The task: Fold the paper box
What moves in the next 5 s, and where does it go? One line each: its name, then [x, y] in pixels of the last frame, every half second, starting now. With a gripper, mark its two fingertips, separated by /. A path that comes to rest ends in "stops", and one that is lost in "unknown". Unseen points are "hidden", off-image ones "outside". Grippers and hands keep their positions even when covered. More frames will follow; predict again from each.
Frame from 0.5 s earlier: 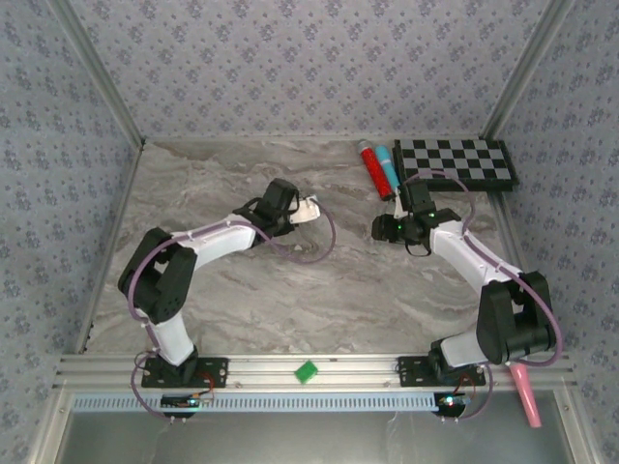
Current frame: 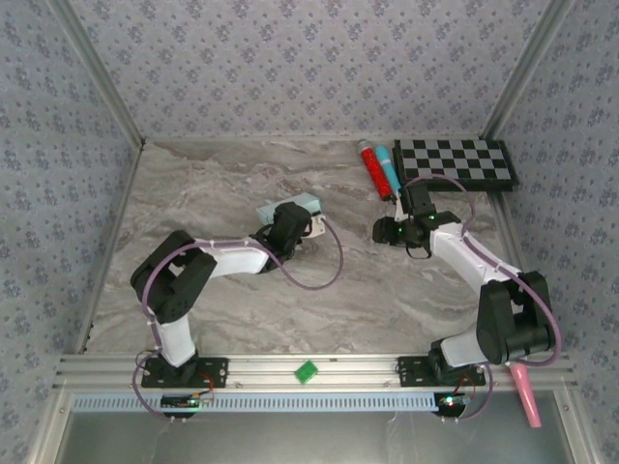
robot's left gripper: [290, 207]/[293, 220] [298, 221]/[301, 234] [295, 219]/[302, 240] [297, 216]/[310, 244] [248, 192]/[279, 211] [182, 210]/[219, 210] [173, 231]/[207, 229] [179, 219]/[213, 219] [182, 221]/[215, 221] [177, 224]/[209, 221] [176, 224]/[209, 221]
robot's right gripper: [379, 234]/[395, 236] [379, 235]/[396, 238] [379, 235]/[396, 238] [379, 234]/[396, 237] [385, 230]/[402, 233] [411, 225]/[430, 228] [422, 231]/[443, 234] [419, 220]/[440, 222] [416, 220]/[437, 221] [412, 220]/[444, 221] [412, 220]/[444, 221]

